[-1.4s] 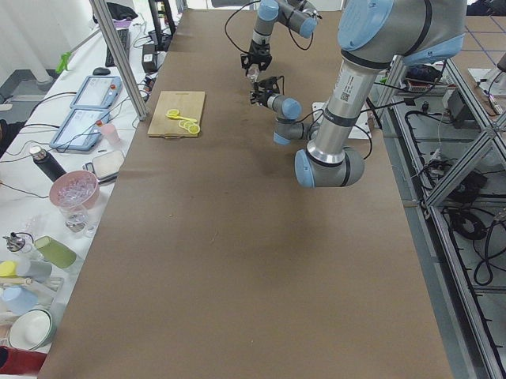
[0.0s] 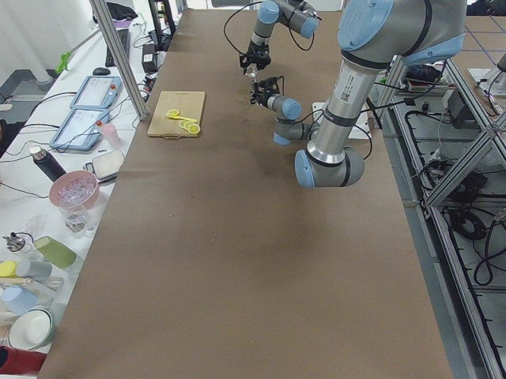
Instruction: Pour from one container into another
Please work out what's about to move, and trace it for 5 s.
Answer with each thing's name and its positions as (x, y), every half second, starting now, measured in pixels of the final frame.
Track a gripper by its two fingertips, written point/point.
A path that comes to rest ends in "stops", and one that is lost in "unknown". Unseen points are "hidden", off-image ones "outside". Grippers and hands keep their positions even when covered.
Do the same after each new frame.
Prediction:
small clear glass cup: (251, 72) (251, 73) (251, 73) (251, 72) (253, 69) (253, 65) (252, 59) (247, 51) (242, 43) (240, 39) (239, 38)
robot's right gripper: (254, 76)/(245, 75) (254, 77)/(245, 76) (254, 77)/(245, 76) (254, 77)/(245, 76) (255, 75)/(246, 74) (257, 72)/(247, 71) (256, 66)/(246, 65) (249, 57)/(240, 55) (247, 50)/(237, 49) (245, 46)/(235, 44) (243, 47)/(234, 45)

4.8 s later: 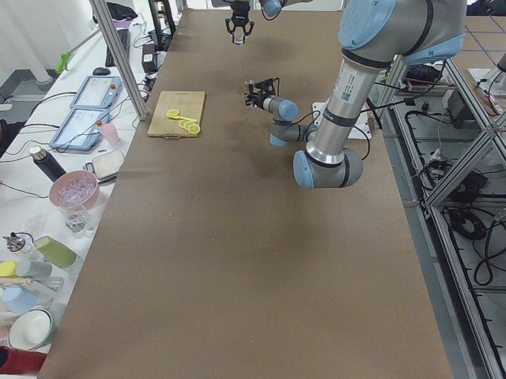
small clear glass cup: (239, 37) (238, 39) (238, 42) (237, 45) (237, 49) (240, 54) (241, 57) (241, 60) (242, 62) stops
steel jigger: (251, 94) (242, 93) (228, 97) (212, 104) (197, 111) (196, 119) (192, 119) (187, 120) (180, 125) (174, 129) (172, 136)
robot's left gripper: (246, 95)/(249, 94) (239, 96)/(242, 94) (222, 97)/(225, 96) (199, 105)/(203, 104) (191, 113)/(195, 112) (190, 120)/(194, 119) (184, 121)/(188, 120) (182, 123)/(186, 121) (175, 130)/(177, 127) (169, 135)/(170, 131) (166, 143)/(167, 139)
robot's right gripper: (244, 45)/(234, 44) (243, 48)/(234, 46) (242, 50)/(234, 49) (242, 53)/(234, 51) (241, 55)/(233, 53) (244, 60)/(236, 58) (244, 64)/(237, 62) (243, 66)/(236, 64) (245, 68)/(238, 66) stops

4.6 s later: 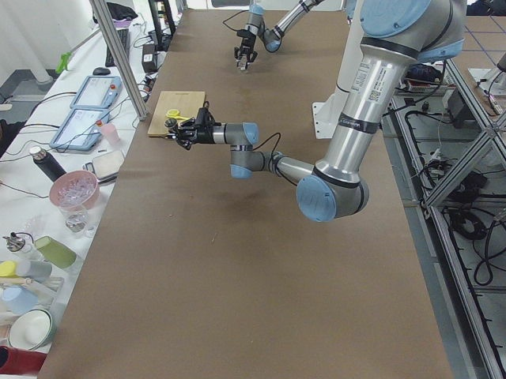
steel jigger: (172, 130) (172, 138) (173, 144) (175, 150) (177, 155) (182, 159) (186, 164) (189, 170) (191, 176) (187, 173) (185, 170)
robot's left gripper: (168, 136)/(169, 132) (166, 145)/(166, 141) (164, 152)/(164, 148) (166, 162)/(165, 158) (168, 160)/(167, 157) (174, 161)/(172, 157) (178, 168)/(176, 165) (183, 182)/(181, 178) (186, 185)/(183, 182) (181, 184)/(179, 181) (177, 179)/(174, 176)
robot's right gripper: (246, 69)/(239, 67) (246, 70)/(238, 68) (244, 72)/(237, 70) (244, 75)/(237, 73) (244, 75)/(236, 73) (247, 75)/(234, 71) (247, 74)/(234, 70) (245, 69)/(232, 65) (240, 60)/(227, 56) (235, 50)/(222, 46) (231, 44)/(221, 39)

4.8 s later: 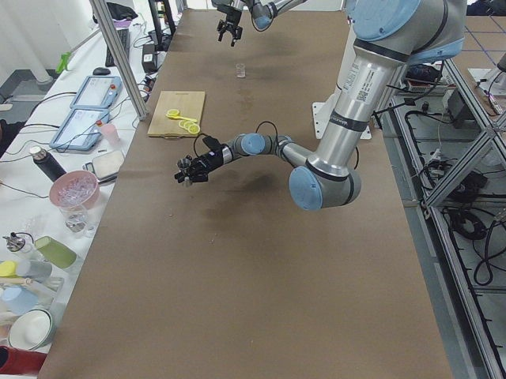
steel jigger: (185, 172) (185, 168) (187, 169) (191, 173) (193, 175) (195, 177) (197, 178) stops
robot's left gripper: (178, 181)/(175, 178) (178, 177)/(175, 174) (181, 177)/(178, 174) (186, 183)/(183, 180) (188, 185)/(186, 182) (190, 184)/(187, 182) (191, 186)/(188, 183) stops
robot's right gripper: (232, 47)/(221, 42) (230, 41)/(221, 35) (230, 32)/(226, 25) (234, 25)/(233, 17) (239, 24)/(239, 17) stops

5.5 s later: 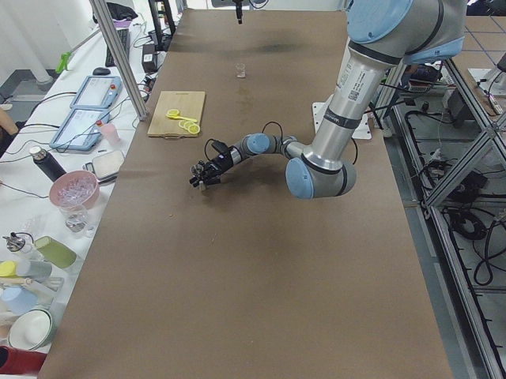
robot's left gripper: (194, 186)/(191, 183) (195, 186)/(190, 182) (195, 187)/(190, 182) (202, 189)/(189, 177) (202, 188)/(189, 176) (202, 185)/(189, 172) (202, 181)/(190, 168) (204, 175)/(192, 162) (208, 171)/(196, 158) (211, 168)/(199, 154) (210, 160)/(199, 146)
robot's right gripper: (242, 24)/(242, 17) (247, 17)/(249, 9) (250, 9)/(254, 2) stops

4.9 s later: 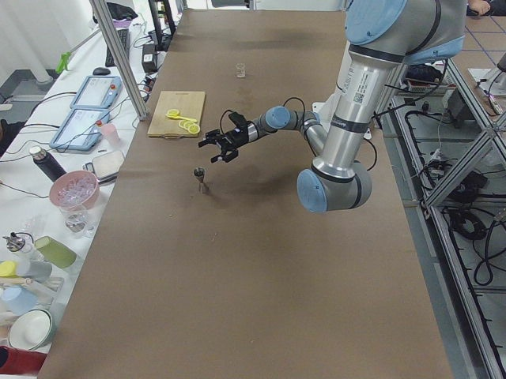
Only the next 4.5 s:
robot's left gripper: (211, 161)/(199, 147) (208, 158)/(196, 143) (203, 156)/(191, 141) (195, 152)/(185, 138) (191, 149)/(182, 136) (186, 147)/(178, 134) (180, 145)/(172, 132) (173, 144)/(166, 131) (163, 139)/(158, 126) (154, 137)/(151, 124)

